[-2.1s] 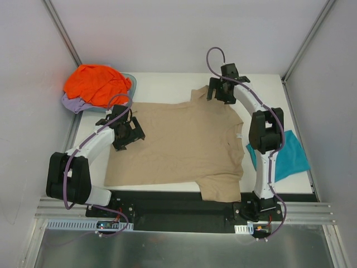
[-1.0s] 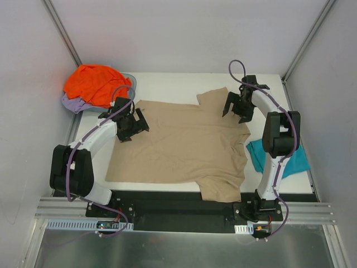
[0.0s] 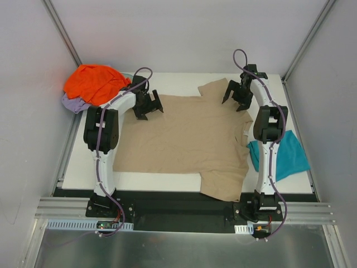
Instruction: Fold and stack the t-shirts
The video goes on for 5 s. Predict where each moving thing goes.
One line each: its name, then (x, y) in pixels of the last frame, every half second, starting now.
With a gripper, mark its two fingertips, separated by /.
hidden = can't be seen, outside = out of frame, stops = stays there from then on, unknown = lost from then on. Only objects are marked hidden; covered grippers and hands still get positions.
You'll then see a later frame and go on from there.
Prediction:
tan t-shirt: (189, 137) (190, 136) (190, 136) (190, 136) (190, 136) (190, 136) (191, 137) (192, 137) (193, 138) (194, 139) (197, 140)
robot's left gripper: (148, 118)/(163, 111) (147, 107)/(163, 100) (153, 102)/(169, 98) (148, 94)/(164, 93) (144, 91)/(160, 91) (153, 100)/(169, 100) (142, 97)/(158, 97) (140, 93)/(155, 94) (144, 100)/(151, 101) (148, 102)/(150, 102) (149, 102)/(149, 102)
robot's right gripper: (224, 103)/(238, 110) (221, 101)/(233, 107) (207, 120)/(220, 124) (203, 139)/(217, 145) (205, 139)/(218, 145) (205, 139)/(219, 145) (206, 140)/(220, 146) (208, 141)/(223, 147) (209, 142)/(224, 147) (209, 142)/(225, 148) (214, 143)/(229, 149)

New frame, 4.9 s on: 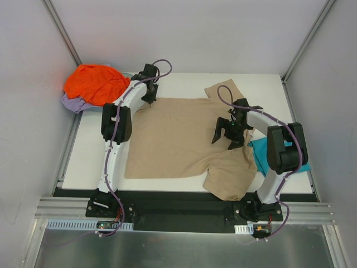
tan t-shirt: (196, 140) (198, 141) (198, 141) (198, 141) (198, 140) (195, 135) stops
robot's left gripper: (150, 102)/(150, 102) (138, 94)/(140, 94) (137, 87)/(154, 93) (146, 94)/(164, 96) (145, 123)/(162, 123) (139, 110)/(156, 110) (141, 102)/(158, 102) (139, 116)/(159, 114) (111, 174)/(125, 162) (120, 163)/(124, 159) (122, 164)/(125, 160)
robot's right gripper: (213, 143)/(229, 149) (215, 144)/(231, 149) (215, 139)/(231, 143) (219, 126)/(236, 130) (221, 132)/(237, 135) (216, 124)/(232, 127) (217, 117)/(233, 121) (218, 134)/(236, 135) (221, 156)/(240, 157) stops

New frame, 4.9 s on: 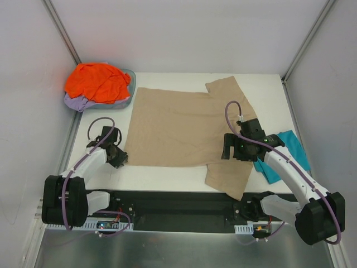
robot's left gripper: (122, 164)/(125, 161) (123, 160)/(123, 159) (114, 160)/(114, 160) (117, 158)/(117, 158) (118, 156)/(118, 156) (120, 151)/(120, 151) (122, 150)/(122, 150) (122, 157)/(122, 157) (122, 159)/(122, 158) (122, 159)/(122, 159) (121, 167)/(122, 167)
robot's right gripper: (223, 157)/(241, 159) (225, 162)/(244, 164) (220, 184)/(239, 180) (218, 139)/(237, 142) (224, 134)/(241, 138) (228, 119)/(244, 124) (231, 117)/(248, 122) (223, 162)/(243, 161) (221, 185)/(234, 183) (226, 187)/(226, 187) (232, 196)/(232, 196)

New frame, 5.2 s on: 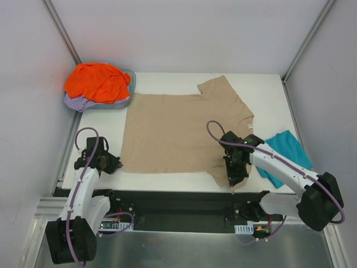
tan t-shirt: (193, 133) (192, 125) (191, 121) (191, 119) (191, 119) (191, 119) (191, 119) (191, 119) (191, 119) (191, 119) (190, 122)
robot's left gripper: (121, 165)/(121, 164) (121, 148)/(121, 147) (122, 136)/(122, 135) (123, 133)/(123, 133) (118, 135)/(129, 119) (129, 143)/(142, 130) (128, 145)/(142, 132) (128, 147)/(142, 134) (129, 148)/(143, 135) (129, 146)/(144, 134) (137, 140)/(151, 129)
robot's right gripper: (232, 185)/(232, 185) (239, 151)/(239, 151) (238, 128)/(238, 128) (236, 115)/(238, 113) (226, 121)/(244, 116) (213, 126)/(230, 129) (208, 105)/(223, 108) (213, 122)/(228, 126) (201, 109)/(216, 113) (206, 118)/(221, 123) (225, 132)/(241, 137)

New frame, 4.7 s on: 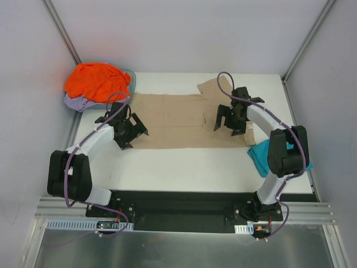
tan t-shirt: (191, 119) (190, 124) (189, 129) (185, 144) (183, 152) stops
robot's left gripper: (133, 146)/(147, 134) (137, 141)/(152, 131) (132, 147)/(147, 136) (124, 168)/(139, 156) (122, 181)/(137, 168) (114, 148)/(130, 135) (114, 129)/(124, 121) (116, 126)/(125, 120) (115, 129)/(124, 123) (120, 127)/(121, 126) (121, 127)/(121, 127)
robot's right gripper: (215, 130)/(232, 134) (225, 132)/(242, 137) (220, 150)/(237, 154) (220, 167)/(238, 172) (222, 170)/(241, 175) (220, 138)/(239, 141) (216, 110)/(234, 113) (209, 99)/(225, 100) (206, 99)/(220, 102) (206, 102)/(219, 104) (212, 107)/(212, 107)

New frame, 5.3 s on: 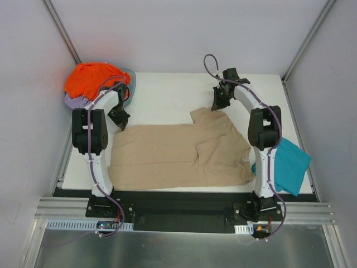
tan t-shirt: (181, 154) (181, 156) (181, 160) (181, 164) (180, 164) (181, 164) (181, 164) (180, 163) (178, 153) (178, 143) (180, 146)
robot's left gripper: (122, 130)/(122, 129) (119, 133)/(119, 133) (116, 146)/(117, 146) (114, 149)/(114, 148) (114, 160)/(115, 159) (105, 167)/(121, 153) (112, 161)/(128, 148) (138, 165)/(156, 157) (156, 163)/(173, 156) (179, 158)/(196, 153) (186, 163)/(204, 160)
robot's right gripper: (213, 110)/(213, 110) (218, 117)/(218, 117) (225, 130)/(225, 130) (231, 138)/(232, 138) (231, 151)/(233, 151) (225, 166)/(244, 168) (208, 154)/(224, 155) (212, 163)/(229, 170) (212, 126)/(226, 136) (205, 104)/(216, 116) (208, 104)/(221, 114)

